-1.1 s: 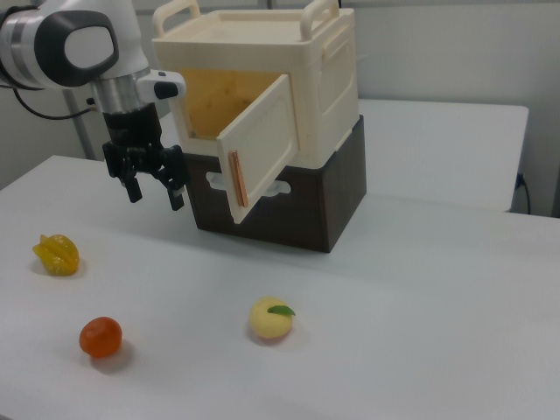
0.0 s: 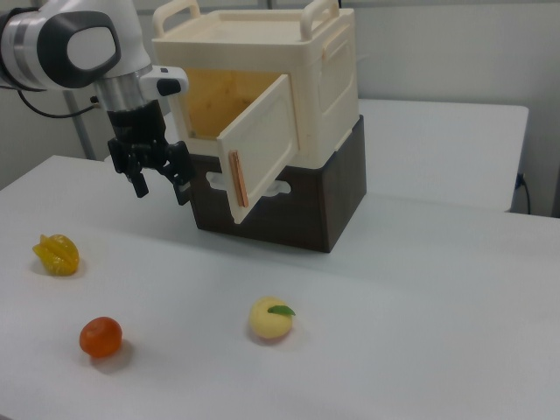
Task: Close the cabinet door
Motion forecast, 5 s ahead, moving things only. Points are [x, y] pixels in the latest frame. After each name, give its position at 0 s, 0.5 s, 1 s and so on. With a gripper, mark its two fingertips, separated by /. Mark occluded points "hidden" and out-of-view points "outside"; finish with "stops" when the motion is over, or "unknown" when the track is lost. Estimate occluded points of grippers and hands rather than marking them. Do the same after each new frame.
cream cabinet door with orange handle: [261, 145] [261, 145] [261, 145] [261, 145] [262, 145] [258, 145] [253, 144] [248, 134] [243, 123] [239, 112] [238, 110]
black robot gripper: [143, 196]/[182, 203] [156, 189]/[180, 193] [170, 182]/[177, 183] [200, 148]/[205, 146] [232, 108]/[238, 105] [242, 108]/[247, 104] [241, 124]/[246, 120] [236, 116]/[241, 113] [231, 105]/[235, 102] [226, 95]/[230, 92] [206, 129]/[211, 129]

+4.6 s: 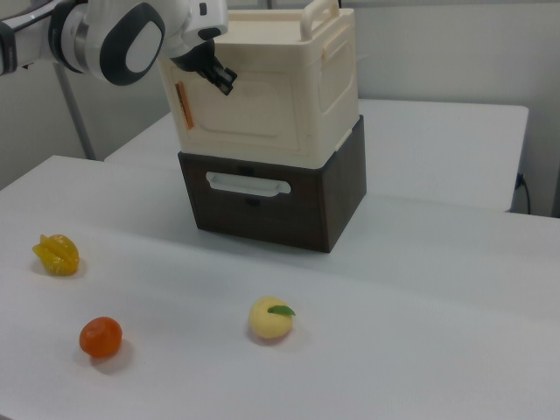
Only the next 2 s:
black robot gripper: [225, 94]/[229, 91] [203, 135]/[208, 135] [187, 172]/[192, 172] [179, 194]/[189, 195] [167, 184]/[209, 190]

